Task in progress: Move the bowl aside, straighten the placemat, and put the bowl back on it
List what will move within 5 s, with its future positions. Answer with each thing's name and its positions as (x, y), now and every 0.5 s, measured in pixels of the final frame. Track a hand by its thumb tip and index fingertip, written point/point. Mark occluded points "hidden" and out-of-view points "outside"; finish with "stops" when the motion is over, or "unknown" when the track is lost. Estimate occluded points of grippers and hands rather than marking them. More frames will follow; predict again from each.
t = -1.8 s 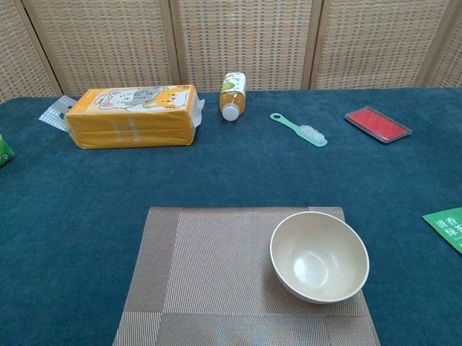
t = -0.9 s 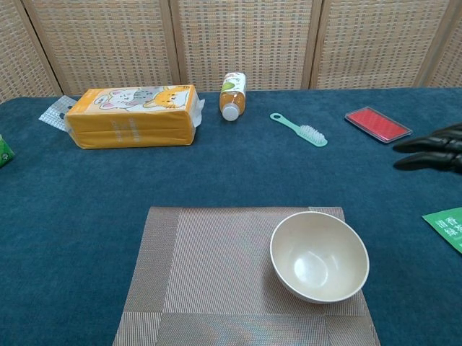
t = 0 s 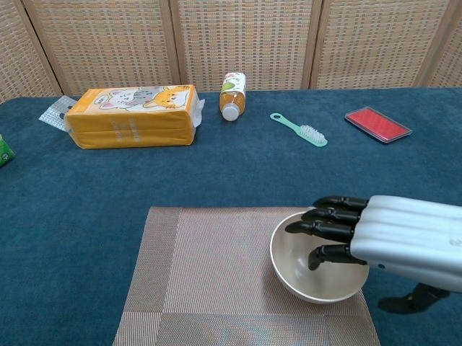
cream bowl: (319, 257) (304, 233) (359, 174) (407, 129) (430, 139) (441, 151) stops
taupe woven placemat: (246, 280) (246, 280) (246, 280) (246, 280) (246, 280) (246, 280) (246, 280) (246, 280) (246, 280) (249, 279) (258, 275)
left robot hand: outside outside outside outside outside outside (11, 236)/(56, 166) (56, 320)/(120, 272) (93, 344)/(152, 308) (117, 345)/(175, 313) (138, 342)/(188, 312)
right robot hand: (380, 304)/(312, 269) (346, 259)/(344, 255) (388, 198)/(386, 190) (427, 150)/(424, 140) (451, 161)/(442, 135) (461, 180)/(432, 108) outside outside outside outside outside

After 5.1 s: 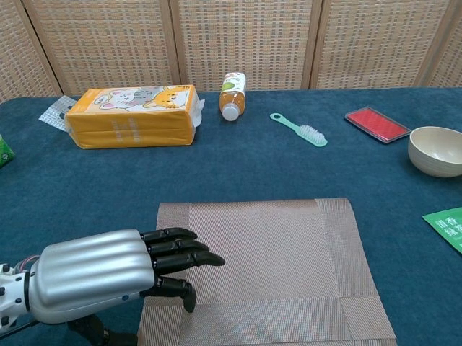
taupe woven placemat: (261, 275) (262, 273) (263, 273) (264, 273) (263, 274) (260, 270) (260, 245) (229, 210) (190, 186) stops
left robot hand: (142, 341)/(190, 311) (145, 337)/(193, 312) (152, 338)/(195, 320) (157, 339)/(195, 326) (161, 335)/(191, 328) (168, 299)/(180, 302) (179, 189)/(191, 179) (143, 113)/(154, 95) (71, 101)/(81, 50) outside outside
right robot hand: outside outside outside outside outside outside outside outside outside (461, 166)/(423, 92) (410, 195)/(352, 125)

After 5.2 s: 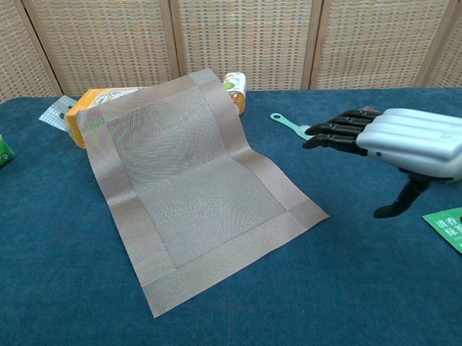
taupe woven placemat: (188, 187) (188, 187) (187, 187) (183, 184) (174, 181) (182, 193) (223, 227) (288, 236) (284, 217) (279, 216) (280, 217)
left robot hand: outside outside outside outside outside outside outside outside outside (1, 178)/(43, 86) (62, 197)/(108, 131)
right robot hand: (375, 214)/(304, 146) (335, 220)/(269, 166) (319, 226)/(255, 177) (308, 218)/(250, 178) (283, 196)/(259, 186) (295, 210)/(291, 215) (348, 241)/(342, 244) (405, 204)/(396, 198) (402, 113)/(346, 100) outside outside

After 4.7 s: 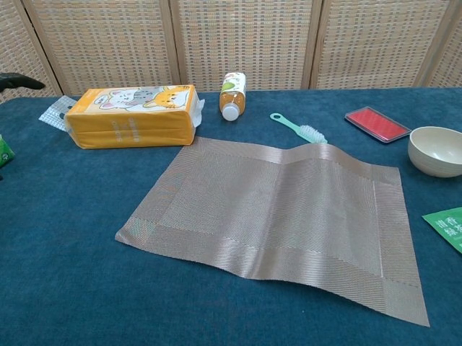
taupe woven placemat: (280, 217) (280, 217) (280, 217) (280, 217) (289, 216) (289, 218) (281, 224) (254, 237) (232, 246) (227, 249) (224, 250)
left robot hand: (1, 178)/(43, 86) (103, 209)/(151, 161) (115, 229)/(164, 187) (120, 234)/(169, 194) (131, 223)/(172, 203) (141, 224)/(160, 218) (136, 233)/(141, 236) (102, 260)/(107, 263) (74, 283)/(80, 286) (52, 292)/(91, 258) (15, 248)/(77, 157)

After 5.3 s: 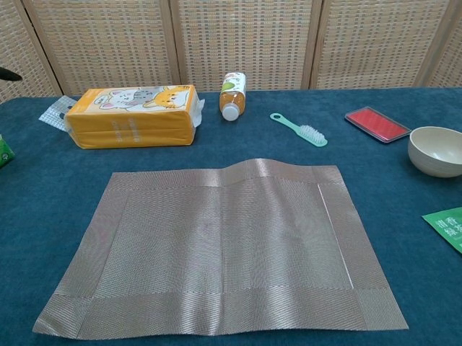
cream bowl: (441, 151) (441, 151) (441, 151) (440, 151) (434, 138) (377, 126) (266, 144) (225, 190) (229, 203) stops
right robot hand: outside outside (461, 185)/(455, 121) (457, 183)/(442, 150) (443, 164)/(446, 146) (389, 155)/(391, 139) (293, 170)/(289, 156) (261, 213)/(241, 193) (291, 223)/(209, 167) (320, 195)/(239, 130) outside

